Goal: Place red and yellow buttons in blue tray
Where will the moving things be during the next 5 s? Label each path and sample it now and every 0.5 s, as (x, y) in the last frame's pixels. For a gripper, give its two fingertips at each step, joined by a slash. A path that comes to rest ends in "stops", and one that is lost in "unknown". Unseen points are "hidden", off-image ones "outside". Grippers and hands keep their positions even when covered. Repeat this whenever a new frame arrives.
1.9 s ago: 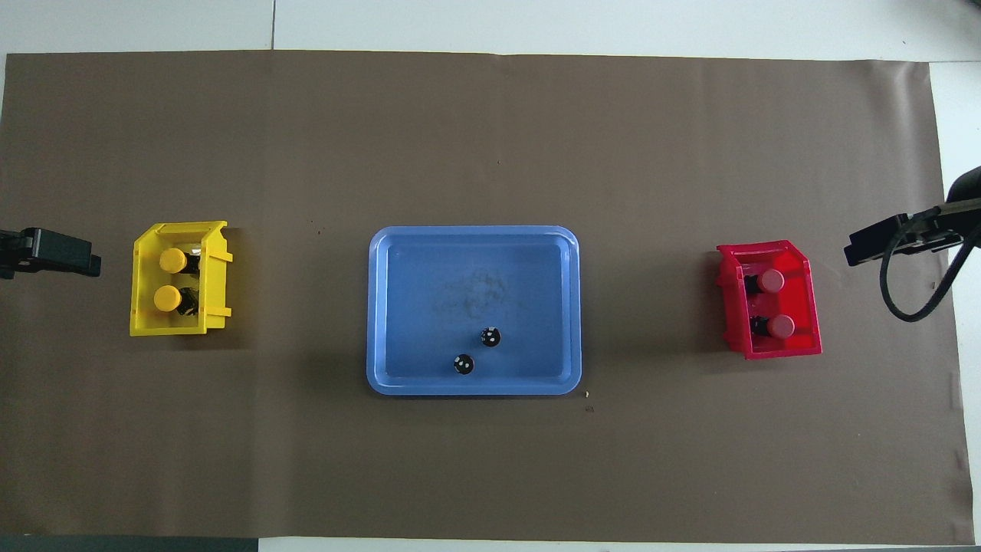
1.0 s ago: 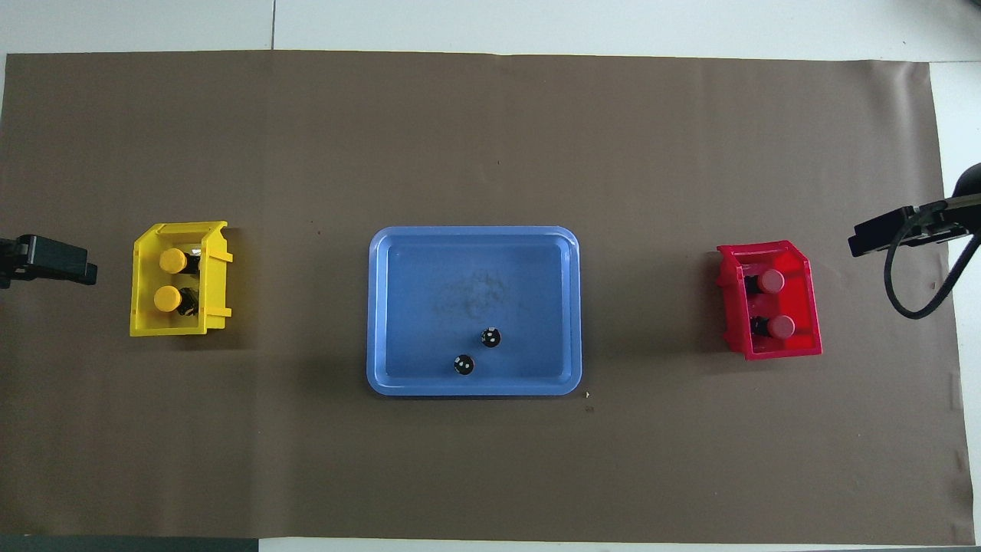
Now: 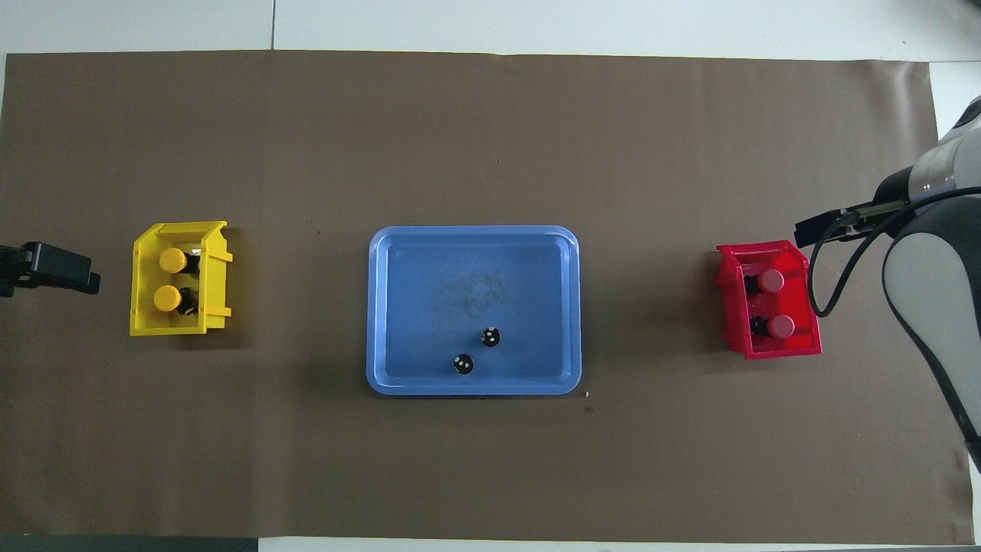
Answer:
red push button: (765, 282) (765, 282) (765, 282) (765, 282) (765, 282) (774, 265) (753, 233) hidden hidden hidden hidden
robot's left gripper: (88, 283)/(7, 287) (86, 287)/(5, 293) (92, 289)/(12, 294) (94, 293)/(14, 297) (97, 299)/(17, 303) (103, 302)/(30, 306) (149, 293)/(90, 296) (180, 279)/(132, 283) (178, 285)/(139, 289) (183, 290)/(144, 294) (187, 292)/(148, 296)
robot's right gripper: (871, 225)/(802, 238) (822, 245)/(764, 255) (795, 252)/(754, 259) (787, 261)/(748, 268) (780, 269)/(750, 275) (786, 259)/(762, 264) (725, 209)/(697, 214) (535, 238)/(510, 237) (510, 253)/(486, 251) (511, 263)/(485, 262) (521, 239)/(481, 236)

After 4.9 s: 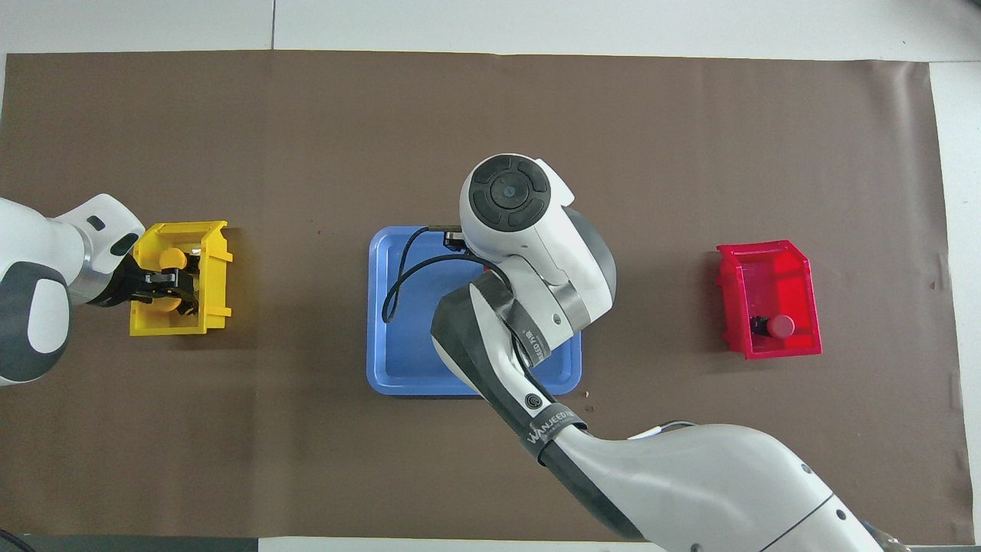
red push button: (774, 327) (774, 327) (774, 327) (774, 327) (774, 327) (774, 327) (774, 327) (774, 327) (774, 327) (784, 316) (727, 277)
yellow push button: (175, 299) (175, 299) (175, 299) (168, 299) (185, 286) (280, 264) (396, 265) (419, 269) (441, 276) stops
robot's left gripper: (186, 290)/(147, 294) (188, 293)/(149, 296) (177, 294)/(152, 296) (172, 296)/(146, 298) (133, 275)/(104, 279) (310, 248)/(282, 257) (403, 252)/(378, 259) (428, 257)/(405, 268) (450, 262)/(428, 275) stops
robot's right gripper: (516, 250)/(477, 248) (688, 215)/(639, 218) (814, 290)/(770, 299) (815, 313)/(776, 323) (807, 314)/(772, 323) (803, 316)/(770, 325) (789, 314)/(757, 323) (792, 318)/(760, 327) (789, 325)/(766, 331) (799, 315)/(774, 322) (801, 267)/(773, 274)

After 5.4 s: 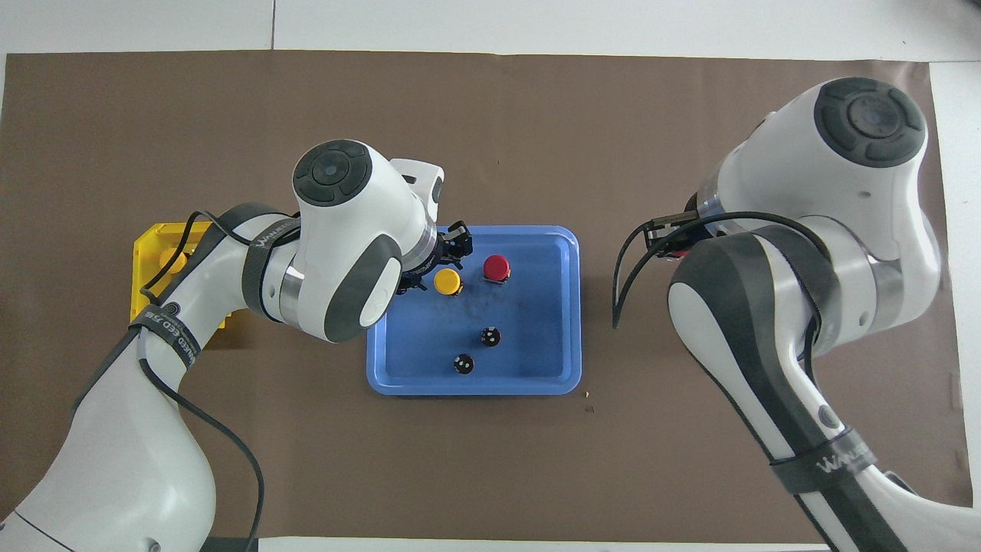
red push button: (679, 245) (604, 242) hidden hidden hidden (547, 268) stops
yellow push button: (179, 261) hidden (179, 261) (179, 261) (179, 261) (179, 261) (179, 261) (179, 260) (171, 255) (189, 252) (302, 263)
robot's left gripper: (455, 260)/(424, 279) (414, 241)/(358, 273) (176, 229)/(115, 234) (185, 249)/(134, 249) (186, 254)/(146, 255) (183, 253)/(147, 254) (178, 254)/(142, 255) (185, 254)/(150, 255) (181, 255)/(156, 255) (186, 233)/(157, 235) (310, 252)/(281, 255)
robot's right gripper: (691, 244)/(662, 248) (613, 242)/(585, 243) (571, 254)/(545, 255) (560, 267)/(536, 268) (578, 257)/(526, 258) (723, 214)/(649, 207) (932, 222)/(847, 215) outside/(940, 257) outside/(948, 258) outside/(945, 258) outside/(929, 259)

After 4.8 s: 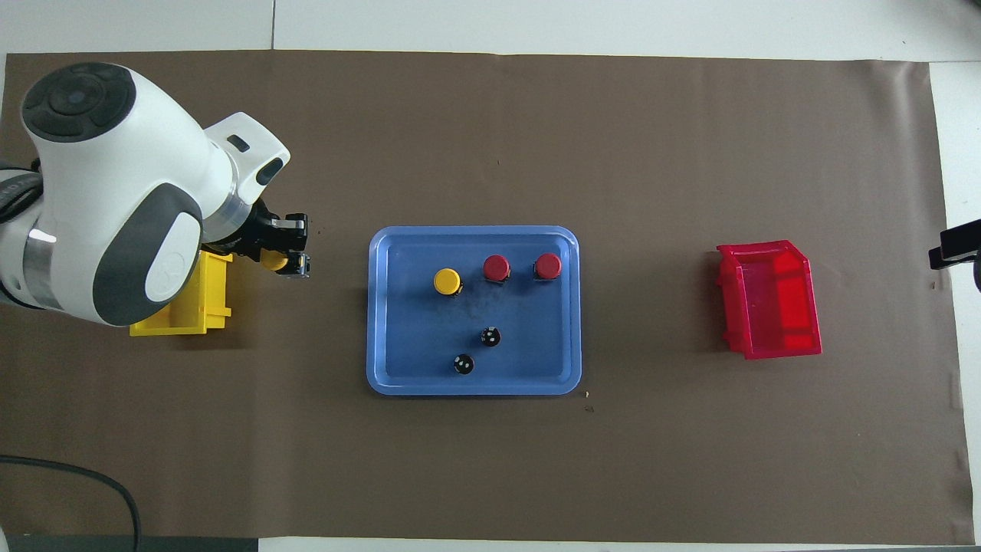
yellow push button: (282, 261) (338, 267) (361, 269) (379, 273) (392, 276) (391, 278) (393, 279) (397, 279) (408, 279) stops
robot's left gripper: (290, 249)/(261, 251) (344, 254)/(318, 258) (369, 256)/(343, 260) (388, 261)/(362, 264) (400, 267)/(375, 269) (398, 266)/(373, 268) (399, 267)/(374, 269) (403, 267)/(378, 270) (420, 273)/(391, 277) (428, 269)/(376, 277) (387, 249)/(319, 261)
robot's right gripper: outside/(939, 259) outside/(906, 258) stops

